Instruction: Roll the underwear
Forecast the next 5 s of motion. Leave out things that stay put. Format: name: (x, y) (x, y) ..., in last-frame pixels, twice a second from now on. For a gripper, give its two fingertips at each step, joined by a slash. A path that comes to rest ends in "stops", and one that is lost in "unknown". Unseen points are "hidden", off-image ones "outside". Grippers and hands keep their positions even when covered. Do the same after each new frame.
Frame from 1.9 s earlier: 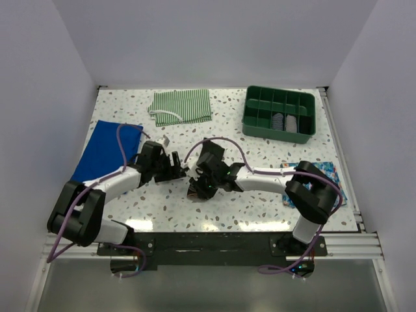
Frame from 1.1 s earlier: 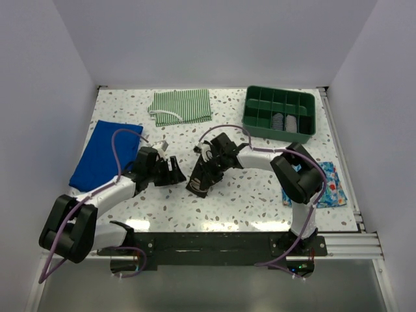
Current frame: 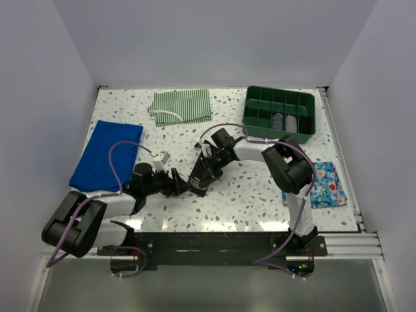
robot's left gripper: (182, 185)/(191, 186) (186, 182)/(193, 183) (188, 180)/(193, 181) (190, 180)/(192, 180) (189, 180)/(191, 180) (185, 186)/(187, 185) (183, 188)/(186, 188) stops
robot's right gripper: (200, 187)/(201, 187) (200, 187)/(201, 187) (200, 186)/(201, 186) (201, 182)/(205, 180) (208, 176)/(215, 170) (216, 172)/(224, 166) (209, 189)/(216, 181) (203, 199)/(208, 189) (194, 205)/(197, 195) (190, 205)/(193, 195) (191, 201)/(194, 192)

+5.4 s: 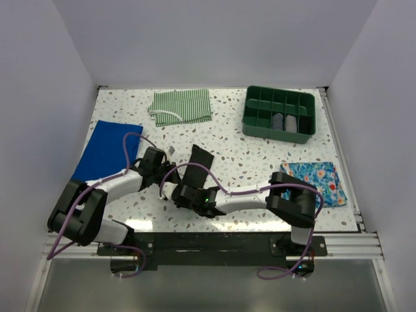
robot's left gripper: (182, 188)/(185, 188) (182, 188)/(185, 188) (181, 187)/(183, 186) (171, 180)/(180, 179) (166, 178)/(175, 176) (169, 183)/(179, 181) (174, 186)/(184, 185) (174, 192)/(184, 191) (174, 189)/(185, 189) (174, 184)/(185, 184) (176, 184)/(186, 183)
robot's right gripper: (193, 197)/(194, 192) (192, 197)/(193, 194) (190, 197)/(191, 194) (189, 197)/(190, 195) (190, 199)/(191, 198) (192, 199)/(193, 198) (193, 195)/(194, 195) (195, 191)/(196, 191) (196, 189)/(197, 189) (196, 186)/(197, 186) (194, 185)/(194, 185)

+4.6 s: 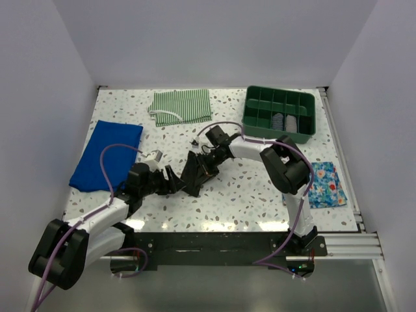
robot's left gripper: (174, 184)/(185, 183) (176, 183)/(187, 181) (178, 181)/(187, 179) (182, 182)/(185, 181) (184, 181)/(187, 180) (189, 181)/(191, 181) (189, 182)/(192, 181) (189, 182)/(192, 181) (190, 182)/(193, 181) (190, 182)/(193, 181) (185, 182)/(192, 180)
robot's right gripper: (196, 185)/(196, 185) (194, 185)/(195, 185) (193, 185)/(194, 185) (193, 185)/(193, 185) (193, 186)/(194, 186) (197, 187)/(204, 183) (194, 194)/(201, 186) (191, 195)/(198, 186) (192, 196)/(198, 187) stops

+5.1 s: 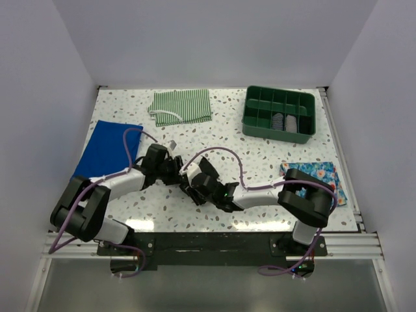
robot's left gripper: (183, 181)/(191, 179) (174, 176)/(184, 173) (174, 175)/(184, 173) (178, 181)/(187, 180) (183, 184)/(192, 183) (187, 185)/(194, 185) (191, 186)/(194, 185) (192, 185)/(193, 185) (194, 183)/(195, 183) stops
robot's right gripper: (191, 196)/(196, 191) (190, 197)/(194, 193) (194, 197)/(197, 195) (199, 195)/(201, 195) (199, 194)/(202, 194) (200, 194)/(202, 195) (201, 194)/(203, 194) (209, 187)/(215, 185) (212, 189)/(219, 184) (203, 193)/(209, 182) (205, 195)/(210, 184)

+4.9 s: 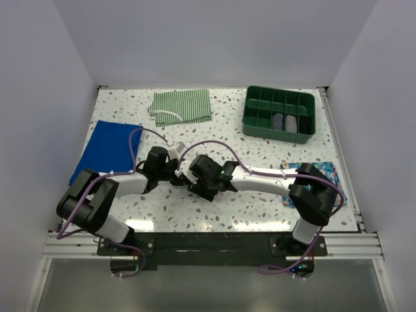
black underwear: (205, 183) (205, 182) (204, 182) (201, 184) (196, 188) stops
robot's left gripper: (196, 181)/(196, 181) (196, 181)/(197, 181) (196, 181)/(197, 181) (186, 176)/(191, 176) (178, 168)/(185, 168) (173, 183)/(182, 182) (175, 188)/(185, 187) (180, 189)/(186, 188) (185, 186)/(187, 186) (186, 184)/(188, 184) (189, 184)/(191, 184)
robot's right gripper: (205, 195)/(210, 184) (208, 194)/(212, 186) (208, 192)/(210, 189) (200, 195)/(202, 192) (194, 203)/(196, 202) (194, 202)/(196, 201) (194, 202)/(196, 201) (194, 201)/(196, 201) (192, 201)/(196, 200) (196, 194)/(202, 192) (207, 180)/(214, 176)

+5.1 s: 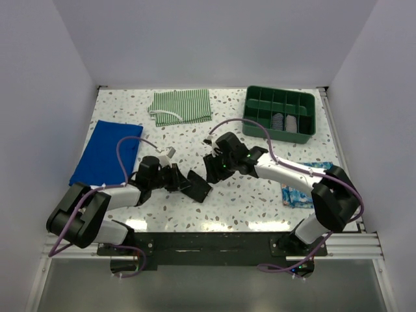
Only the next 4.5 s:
robot's left gripper: (190, 183)/(191, 183) (190, 183)/(191, 183) (190, 183)/(191, 183) (190, 183)/(191, 183) (190, 183)/(192, 183) (190, 183)/(192, 183) (188, 182)/(190, 182) (173, 180)/(184, 179) (167, 179)/(179, 177) (172, 185)/(184, 184)
robot's right gripper: (207, 181)/(215, 176) (206, 188)/(214, 180) (204, 191)/(212, 182) (197, 195)/(203, 185) (195, 198)/(201, 188) (196, 194)/(197, 192) (194, 195)/(195, 193) (190, 194)/(191, 193) (192, 195)/(192, 194) (194, 196)/(195, 195)

